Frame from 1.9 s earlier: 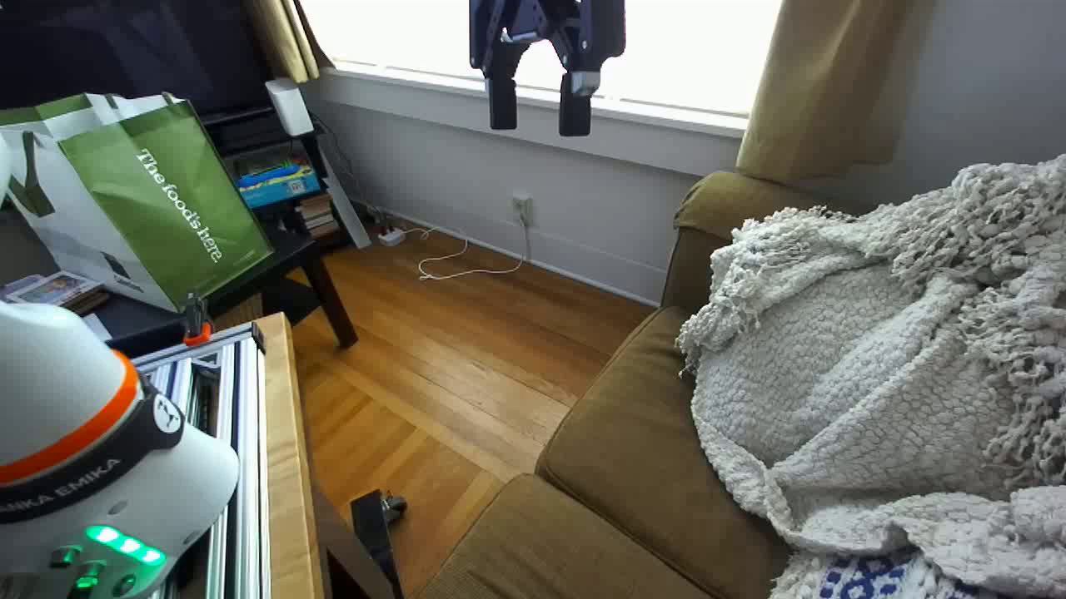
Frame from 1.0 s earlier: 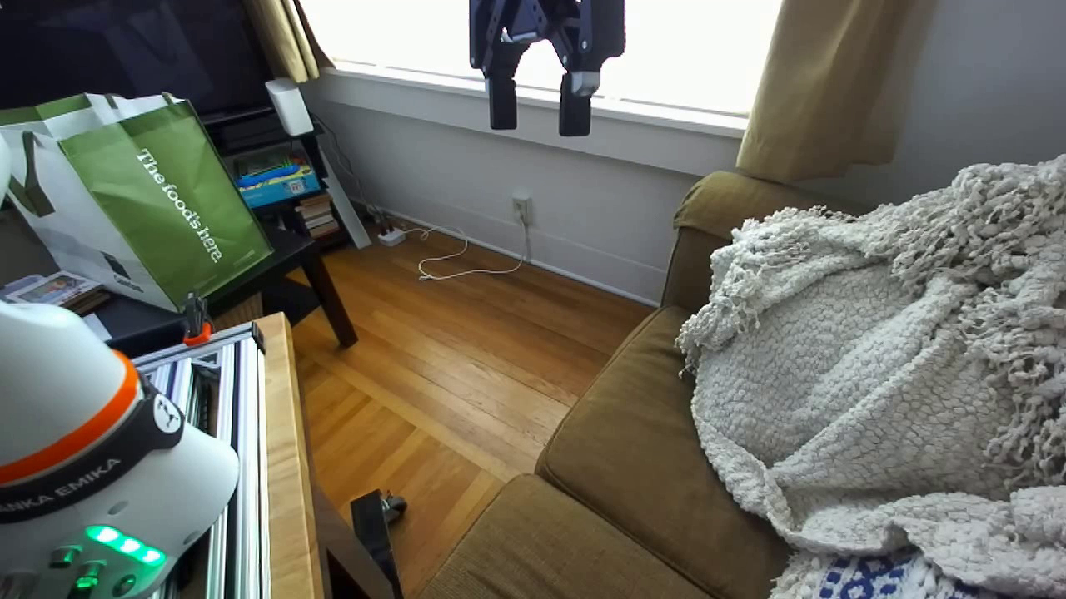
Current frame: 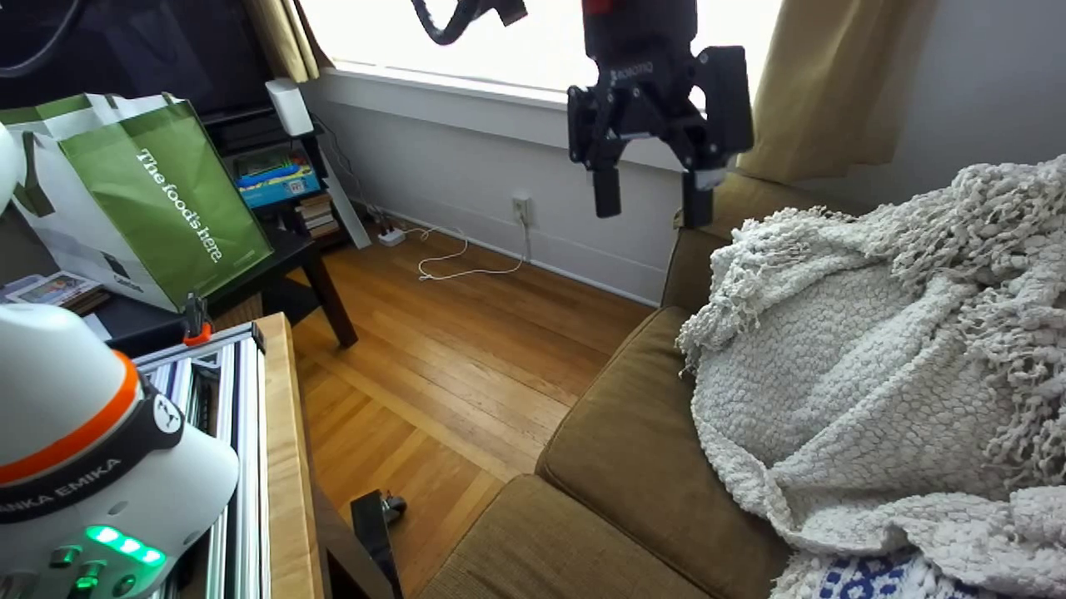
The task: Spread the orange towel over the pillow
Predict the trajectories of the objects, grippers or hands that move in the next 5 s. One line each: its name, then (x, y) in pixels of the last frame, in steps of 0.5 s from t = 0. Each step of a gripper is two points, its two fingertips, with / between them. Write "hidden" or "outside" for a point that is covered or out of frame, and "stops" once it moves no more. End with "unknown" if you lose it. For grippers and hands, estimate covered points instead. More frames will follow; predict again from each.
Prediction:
gripper: (702, 228)/(616, 220) (835, 366)/(722, 351) (962, 521)/(812, 484) outside outside outside outside outside outside outside outside

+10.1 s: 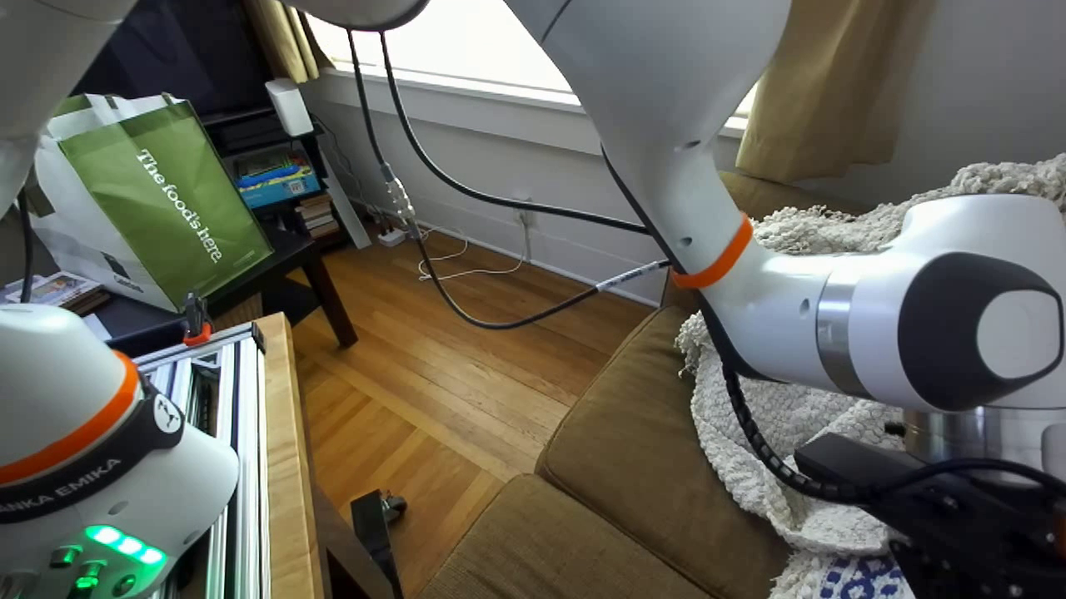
orange towel: hidden (1003, 569) (947, 517) (896, 466) (872, 443) (864, 434) (840, 420) (873, 494) (891, 530) stops
gripper: outside outside (915, 430)/(910, 428) (774, 301)/(771, 300) (708, 272)/(704, 272) (702, 268)/(698, 267) (639, 201)/(636, 200) (612, 198)/(584, 193) (721, 193)/(629, 200) (729, 264)/(598, 256) (708, 257)/(572, 225)

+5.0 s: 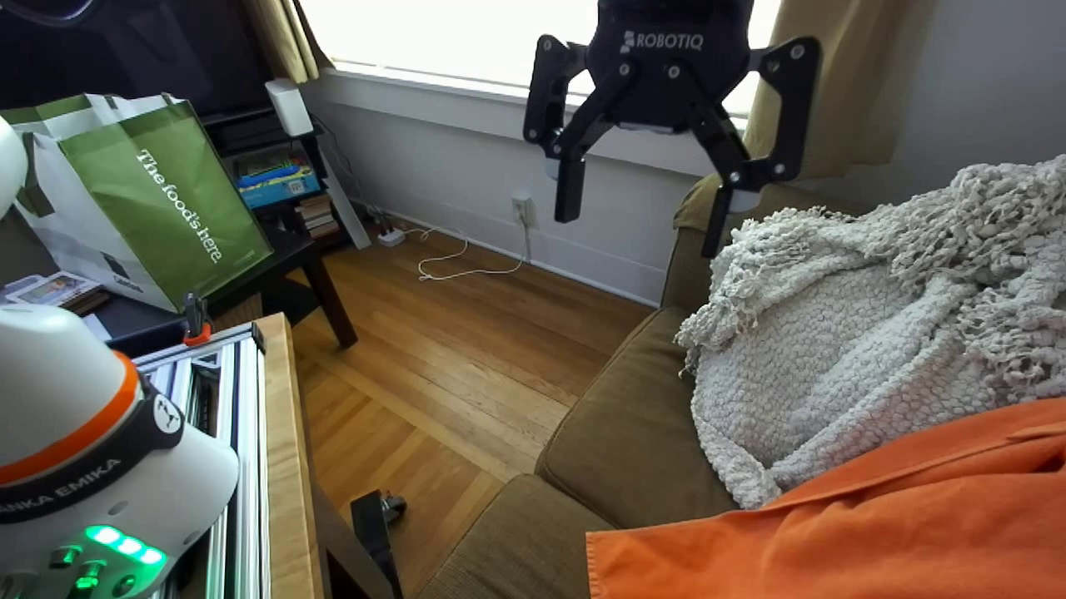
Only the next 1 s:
gripper: (708, 257)/(572, 225) (786, 120)/(617, 125) outside/(681, 35)

